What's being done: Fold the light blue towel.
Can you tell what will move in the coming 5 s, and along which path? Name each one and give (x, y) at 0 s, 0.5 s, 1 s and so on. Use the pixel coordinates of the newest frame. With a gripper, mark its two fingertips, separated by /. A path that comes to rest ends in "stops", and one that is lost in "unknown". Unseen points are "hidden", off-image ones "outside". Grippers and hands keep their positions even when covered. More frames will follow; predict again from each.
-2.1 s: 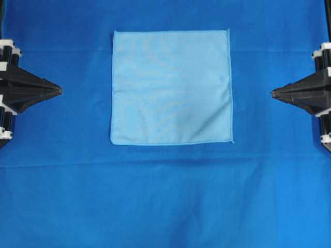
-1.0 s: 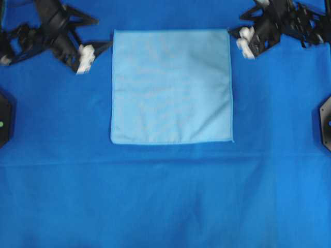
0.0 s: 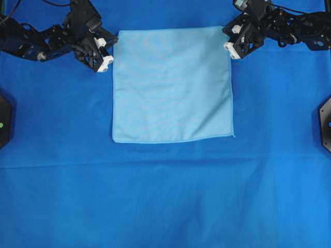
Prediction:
light blue towel: (173, 85) (173, 81) (174, 83) (173, 100) (173, 111) (173, 113) (173, 114) (173, 114) (173, 114) (174, 111) (172, 107)
robot's left gripper: (116, 37)/(118, 40) (116, 31)/(118, 34) (118, 32)/(120, 35) (115, 74)/(116, 78) (114, 121)/(115, 125) (118, 128)/(118, 132) (118, 110)/(117, 142) (114, 79)/(119, 106) (118, 76)/(123, 99) (119, 87)/(120, 92) (115, 84)/(116, 89)
robot's right gripper: (224, 33)/(229, 26) (225, 28)/(230, 22) (227, 31)/(232, 24) (225, 73)/(228, 65) (224, 118)/(227, 109) (224, 121)/(227, 113) (220, 129)/(227, 102) (221, 99)/(232, 74) (219, 96)/(230, 73) (222, 89)/(226, 81) (224, 83)/(228, 75)

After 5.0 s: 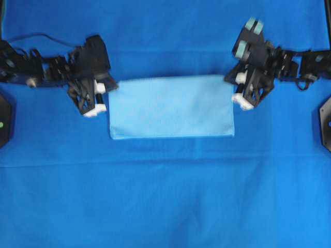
light blue towel: (172, 107) (173, 78) (175, 80) (181, 79) (196, 79) (224, 82) (246, 88) (211, 90) (190, 92) (185, 92) (176, 95)
robot's left gripper: (115, 84)/(116, 89) (108, 71)/(109, 76) (109, 79)/(110, 84) (149, 124)/(148, 130) (185, 136)/(184, 143) (228, 142)/(227, 148) (256, 147)/(255, 153) (202, 142)/(202, 148) (175, 142)/(175, 149) (176, 130)/(175, 160) (161, 114)/(160, 147)
robot's right gripper: (224, 83)/(228, 75) (236, 70)/(240, 61) (237, 65)/(241, 55) (218, 23)/(223, 14) (186, 4)/outside (219, 13)/(225, 4) (243, 22)/(249, 13) (197, 28)/(201, 19) (177, 30)/(181, 21) (172, 42)/(182, 13) (184, 55)/(193, 26)

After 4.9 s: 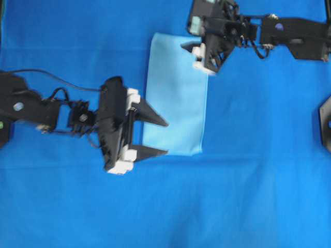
light blue towel: (176, 95) (176, 95) (176, 95) (176, 95) (176, 95) (175, 92) (176, 89) (175, 85) (175, 95) (175, 109) (175, 111)
robot's left gripper: (167, 121)/(166, 154) (129, 74)/(131, 106) (118, 64)/(122, 95) (136, 42)/(144, 70) (153, 32)/(163, 56) (157, 41)/(159, 45) (158, 39)/(159, 43) (152, 30)/(154, 34) (155, 54)/(157, 58) (151, 112)/(151, 117) (154, 121)/(153, 126)
robot's right gripper: (179, 52)/(187, 23) (217, 78)/(224, 47) (228, 89)/(234, 58) (212, 61)/(222, 33) (199, 53)/(210, 30) (201, 46)/(206, 36) (202, 42)/(206, 33) (203, 28)/(208, 18) (204, 47)/(208, 37) (206, 103)/(208, 92) (205, 118)/(207, 108)

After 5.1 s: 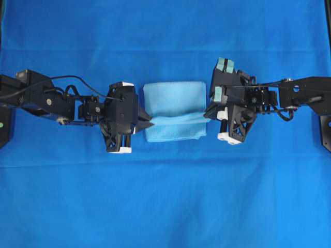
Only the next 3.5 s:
robot's left gripper: (154, 121)/(154, 127) (153, 112)/(152, 136) (128, 109)/(125, 136) (77, 97)/(73, 126) (54, 92)/(51, 118) stops
robot's right gripper: (204, 119)/(206, 108) (202, 132)/(206, 103) (217, 132)/(219, 100) (264, 121)/(264, 85) (280, 118)/(280, 85) stops

